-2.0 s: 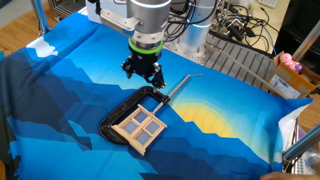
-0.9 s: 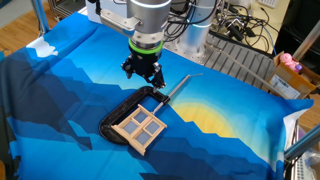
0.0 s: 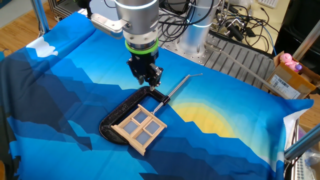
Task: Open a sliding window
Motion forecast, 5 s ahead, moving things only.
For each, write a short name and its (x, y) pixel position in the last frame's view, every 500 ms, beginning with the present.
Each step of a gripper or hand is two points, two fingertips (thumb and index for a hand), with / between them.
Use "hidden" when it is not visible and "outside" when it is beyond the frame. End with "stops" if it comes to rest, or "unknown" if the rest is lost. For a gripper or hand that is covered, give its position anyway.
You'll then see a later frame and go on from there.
hand on the right: outside outside outside outside (278, 125)/(280, 130) (283, 127)/(283, 132) (287, 128)/(287, 133) (284, 129)/(285, 133) stops
gripper: (153, 89)/(142, 83) (152, 86)/(151, 86) (152, 93)/(152, 93) (147, 103)/(147, 103) (145, 109)/(145, 109) stops

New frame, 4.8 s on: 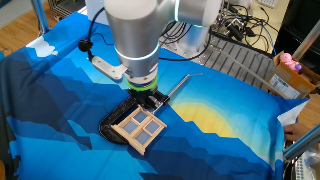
gripper: (146, 110)/(146, 110) (145, 109)/(145, 109) (144, 109)/(144, 109) (145, 108)/(145, 108) (144, 110)/(144, 110) (142, 114)/(142, 114) (139, 118)/(139, 118) (137, 119)/(137, 119) stops

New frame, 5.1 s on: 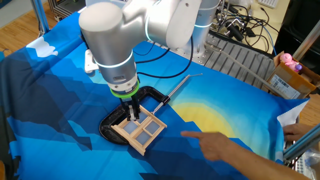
hand on the left: (201, 141)/(181, 134) (187, 138)/(168, 131) (177, 139)/(158, 132) (173, 139)/(157, 133) (172, 139)/(157, 132) (223, 143)/(211, 138) outside outside outside outside outside
hand on the right: (283, 129)/(284, 133) (283, 129)/(284, 133) (283, 129)/(284, 133) (283, 129)/(284, 133) (283, 129)/(284, 133) (283, 129)/(284, 133) (283, 129)/(284, 133) (283, 129)/(284, 133) (281, 128)/(282, 132) (278, 126)/(280, 130) (277, 125)/(280, 130)
gripper: (136, 119)/(136, 119) (138, 121)/(138, 121) (138, 121)/(138, 121) (138, 121)/(138, 121) (138, 121)/(138, 121) (139, 121)/(139, 121) (161, 120)/(161, 120) (161, 124)/(161, 124) (157, 128)/(157, 128) (152, 129)/(152, 129) (152, 130)/(152, 130)

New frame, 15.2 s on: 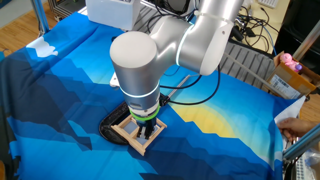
gripper: (150, 133)/(150, 133) (149, 133)/(149, 133) (148, 134)/(148, 134) (147, 134)/(147, 134) (150, 133)/(150, 133) (156, 127)/(156, 127) (157, 126)/(157, 126) (158, 125)/(158, 125) (156, 127)/(157, 125) (153, 132)/(157, 123) (154, 130)/(156, 124)

